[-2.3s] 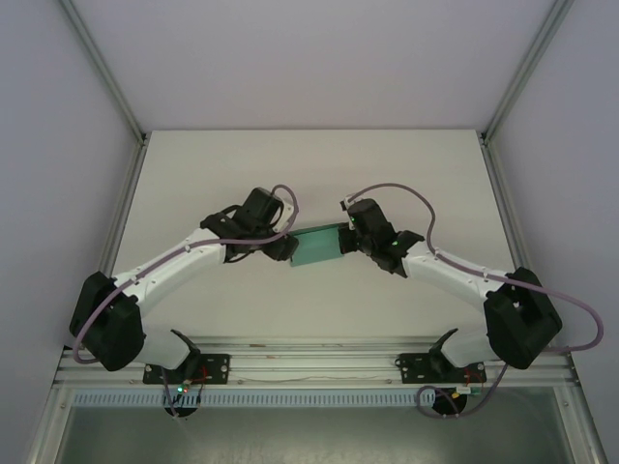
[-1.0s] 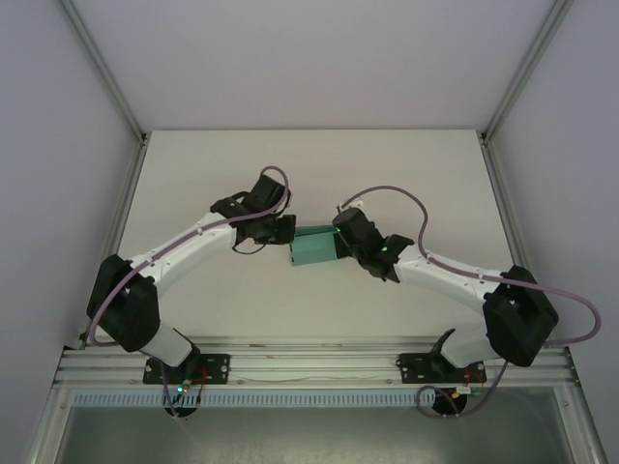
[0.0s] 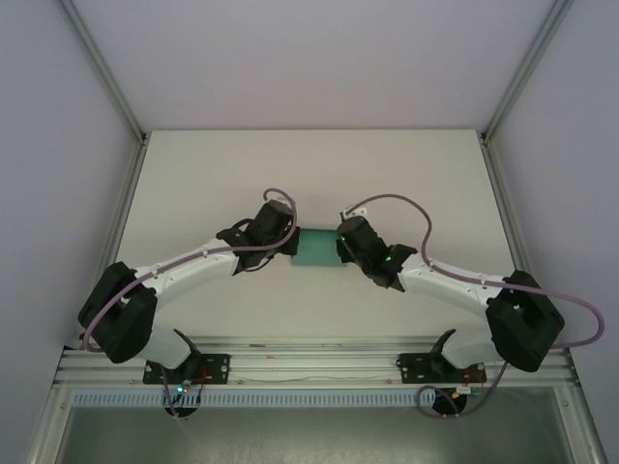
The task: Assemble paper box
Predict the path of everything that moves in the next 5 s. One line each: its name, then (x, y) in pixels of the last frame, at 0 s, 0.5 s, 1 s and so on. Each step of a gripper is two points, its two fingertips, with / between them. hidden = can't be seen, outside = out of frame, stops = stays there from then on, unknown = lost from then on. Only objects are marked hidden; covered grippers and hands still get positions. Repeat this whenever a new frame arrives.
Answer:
teal paper box: (319, 247) (323, 251) (326, 254) (330, 257) (332, 263) (333, 264) (333, 264) (333, 265) (334, 264) (335, 262) (338, 258)
robot's left gripper: (296, 236)/(297, 236) (301, 240)/(302, 240) (301, 240)/(304, 241) (291, 245)/(309, 255) (289, 248)/(316, 268) (303, 253)/(325, 275) (297, 242)/(324, 258) (300, 258)/(317, 263) (311, 260)/(315, 263) (313, 260)/(315, 262) (317, 250)/(320, 253)
robot's right gripper: (339, 238)/(344, 235) (332, 232)/(352, 222) (341, 233)/(360, 227) (342, 238)/(357, 234) (342, 238)/(355, 235) (341, 237)/(352, 234) (341, 237)/(353, 234) (342, 238)/(353, 236) (347, 240)/(352, 238) (349, 237)/(352, 236) (353, 232)/(358, 231)

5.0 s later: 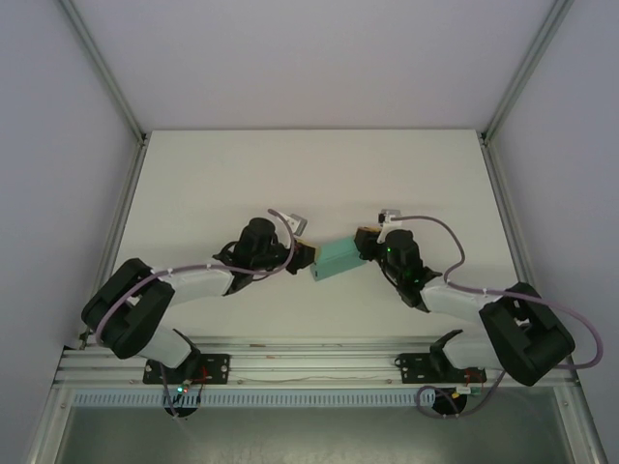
robot's left gripper: (317, 250)/(320, 253) (305, 241)/(323, 254) (301, 235)/(325, 250) (298, 242)/(321, 253) (306, 258)/(320, 262) (314, 262)/(320, 263) (316, 262)/(319, 262) (308, 251)/(322, 254) (296, 231)/(324, 239) (292, 238)/(319, 247) (275, 239)/(304, 248)
robot's right gripper: (353, 232)/(358, 230) (352, 235)/(362, 233) (349, 240)/(365, 236) (356, 235)/(371, 233) (360, 247)/(370, 246) (361, 245)/(365, 245) (363, 244)/(363, 244) (362, 243)/(374, 242) (350, 220)/(374, 213) (340, 256)/(349, 228) (338, 267)/(332, 240)

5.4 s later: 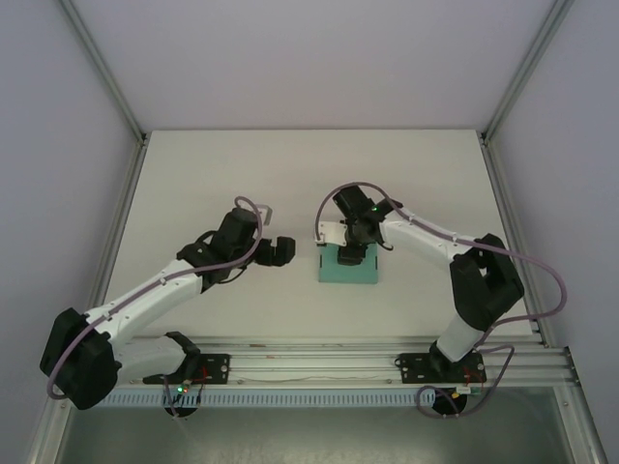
teal paper box: (348, 261) (349, 262) (349, 263) (348, 263) (348, 264) (348, 261) (351, 248) (346, 245) stops
robot's left gripper: (261, 239)/(293, 246) (270, 249)/(300, 255) (305, 261)/(326, 263) (325, 262)/(333, 262) (328, 260)/(331, 260) (322, 257)/(325, 257) (307, 249)/(326, 246) (286, 215)/(310, 212) (310, 207)/(331, 209) (327, 222)/(339, 224) (327, 227)/(334, 228)
robot's right gripper: (338, 257)/(335, 238) (343, 254)/(345, 228) (364, 239)/(389, 232) (360, 250)/(384, 253) (359, 252)/(380, 255) (353, 253)/(369, 258) (356, 244)/(366, 239) (343, 253)/(352, 236) (350, 240)/(371, 214) (365, 242)/(389, 231) (362, 248)/(381, 240)

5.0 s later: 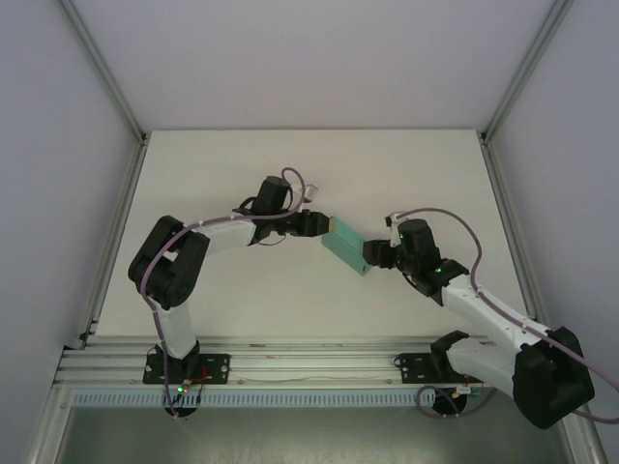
teal paper box: (346, 246) (347, 241) (348, 236) (351, 235) (352, 233) (353, 232) (355, 232) (357, 233) (355, 231) (345, 224) (339, 235)
robot's left gripper: (327, 227)/(334, 228) (326, 227)/(330, 227) (325, 226)/(328, 226) (327, 225)/(330, 225) (327, 225)/(330, 225) (330, 223)/(331, 223) (328, 221)/(335, 222) (316, 213)/(340, 215) (293, 213)/(320, 214) (256, 232)/(286, 230) (246, 243)/(276, 239)
robot's right gripper: (362, 247)/(381, 240) (365, 240)/(375, 239) (364, 233)/(383, 232) (373, 231)/(383, 233) (376, 230)/(378, 230) (381, 262)/(386, 263) (362, 234)/(383, 217) (359, 235)/(367, 206) (362, 240)/(365, 225) (343, 232)/(347, 214) (328, 262)/(337, 233)

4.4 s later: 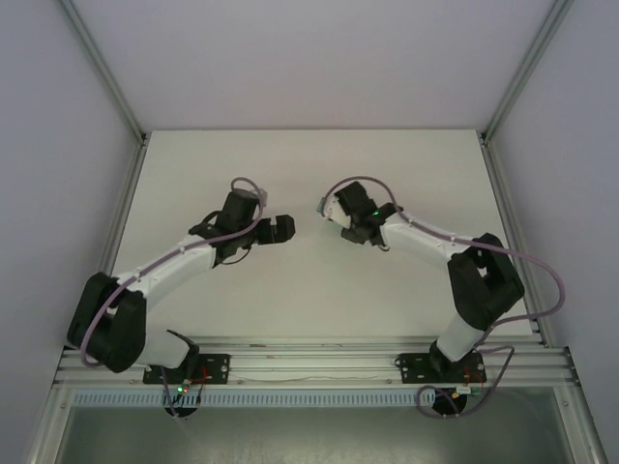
teal paper box: (346, 221) (341, 233) (340, 236) (341, 240) (341, 245) (341, 249) (339, 249) (339, 247) (339, 242) (336, 243) (331, 246)
robot's left gripper: (263, 227)/(293, 227) (242, 242)/(273, 239) (303, 241)/(327, 236) (321, 236)/(344, 231) (316, 239)/(340, 234) (309, 255)/(334, 251) (313, 258)/(334, 253) (320, 250)/(329, 247) (320, 246)/(329, 243) (318, 243)/(330, 239) (305, 238)/(333, 232)
robot's right gripper: (349, 229)/(353, 213) (330, 264)/(336, 237) (349, 198)/(372, 187) (339, 211)/(357, 204) (338, 224)/(354, 220) (337, 227)/(351, 225) (333, 232)/(342, 231) (336, 227)/(341, 227) (336, 224)/(340, 223) (337, 221)/(343, 221) (334, 227)/(347, 227)

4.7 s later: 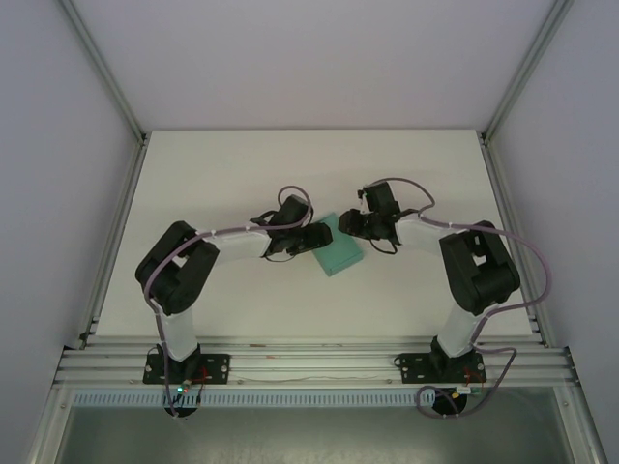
teal paper box: (335, 245) (328, 247) (327, 247) (325, 247) (323, 246) (321, 241) (321, 238) (321, 240) (321, 238) (322, 235) (324, 233)
robot's left gripper: (312, 244)/(332, 239) (300, 235)/(329, 229) (314, 267)/(338, 263) (316, 273)/(336, 270) (320, 271)/(334, 269) (319, 266)/(331, 264) (319, 261)/(329, 260) (300, 259)/(320, 256) (297, 242)/(317, 236) (311, 231)/(311, 231) (311, 230)/(312, 230)
robot's right gripper: (336, 226)/(345, 225) (336, 221)/(350, 221) (334, 244)/(346, 243) (331, 244)/(339, 244) (331, 242)/(336, 242) (330, 238)/(334, 237) (332, 234)/(336, 234) (333, 240)/(335, 240) (334, 240)/(335, 240) (333, 234)/(334, 234) (332, 233)/(337, 233)

